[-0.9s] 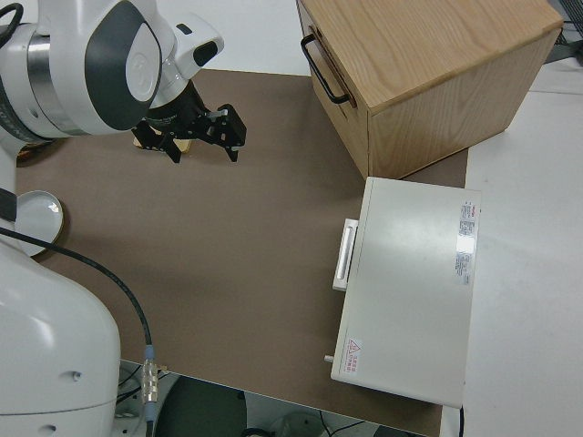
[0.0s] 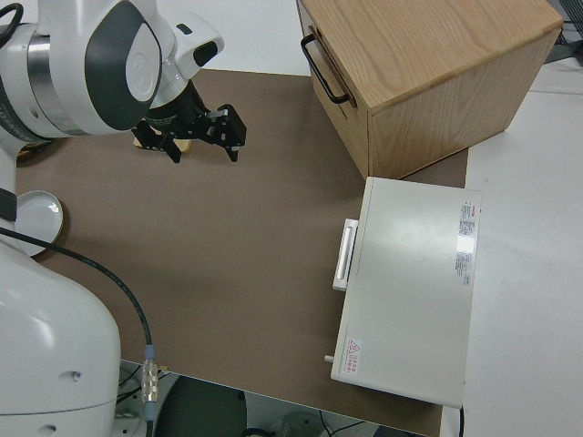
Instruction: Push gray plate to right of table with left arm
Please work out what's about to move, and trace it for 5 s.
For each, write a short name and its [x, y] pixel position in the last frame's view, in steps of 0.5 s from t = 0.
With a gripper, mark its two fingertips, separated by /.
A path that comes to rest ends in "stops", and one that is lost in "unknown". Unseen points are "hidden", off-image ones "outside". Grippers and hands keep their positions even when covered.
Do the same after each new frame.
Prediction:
gray plate: [32, 224] [32, 224] [32, 224] [32, 224] [32, 224] [32, 224] [32, 224] [32, 224] [32, 224] [37, 224] [62, 223]
left gripper: outside outside outside outside outside outside outside outside outside [13, 231]/[10, 233] [38, 232]/[35, 234]

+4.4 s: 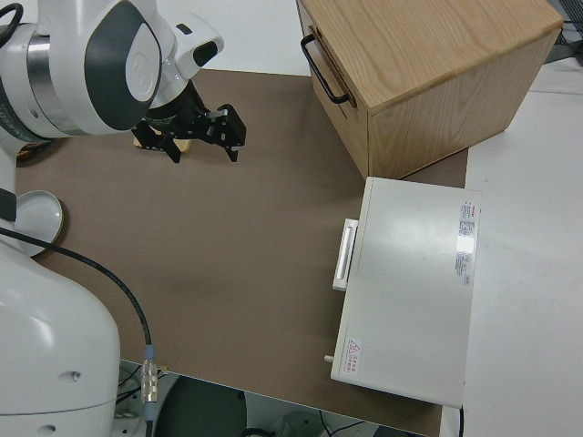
gray plate: [32, 224] [57, 223] [82, 223] [107, 224] [131, 235] [146, 242] [155, 247] stops
left gripper: [8, 231]/[5, 233] [33, 232]/[30, 234] [58, 232]/[55, 234] [82, 235]/[79, 237] [105, 247]/[103, 250] [121, 256]/[116, 259] [132, 262]/[122, 267] [134, 263]/[115, 268] [131, 259]/[98, 265] [60, 219]/[29, 224] outside

